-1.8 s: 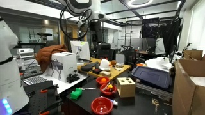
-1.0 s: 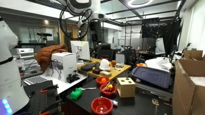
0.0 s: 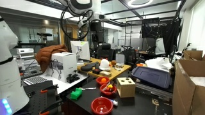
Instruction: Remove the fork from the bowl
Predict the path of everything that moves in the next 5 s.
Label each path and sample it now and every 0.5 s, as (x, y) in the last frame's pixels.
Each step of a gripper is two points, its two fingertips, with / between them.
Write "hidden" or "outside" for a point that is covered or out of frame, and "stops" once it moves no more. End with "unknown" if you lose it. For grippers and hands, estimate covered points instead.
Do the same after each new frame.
gripper: (100, 49)/(96, 48) (110, 51)/(103, 50) (119, 59)/(110, 58) (123, 68)/(113, 67) (119, 70)/(110, 69) (115, 72)/(106, 71) (111, 76)/(102, 75) (110, 80)/(102, 79) (109, 84)/(101, 82) (108, 86)/(100, 84) (108, 85)/(101, 84)

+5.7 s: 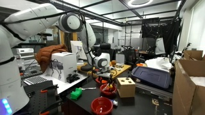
silver metal fork: (106, 87) (106, 87) (106, 87) (107, 86) (106, 85) (100, 83) (94, 84) (88, 84) (89, 85) (94, 89) (92, 91)
gripper: (109, 86)/(102, 85) (109, 88)/(102, 86) (108, 88)/(106, 88) (109, 87)/(108, 87) (107, 86)/(107, 86) (102, 84)/(101, 84) (95, 85)/(95, 85) (89, 85)/(88, 85) (90, 86)/(90, 85) (95, 89)/(95, 89) (94, 94)/(93, 94)

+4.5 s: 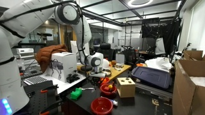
silver metal fork: (94, 89) (92, 91) (90, 94) (87, 94) (85, 94) stops
gripper: (95, 89)/(95, 89) (94, 94)/(94, 94) (91, 96)/(90, 96) (87, 96)/(87, 95) (86, 96)/(85, 95) (85, 95)/(84, 94) (86, 93)/(85, 93) (90, 93)/(86, 91) (97, 91)/(89, 89) (102, 84)/(93, 82) (104, 75)/(95, 74)

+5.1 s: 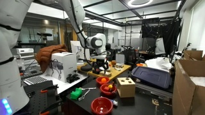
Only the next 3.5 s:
gripper: (105, 74)/(96, 73) (106, 64)/(98, 64) (105, 56)/(97, 56) (105, 49)/(98, 50) (103, 44)/(96, 44) (102, 42)/(95, 43) (102, 42)/(96, 42) unknown

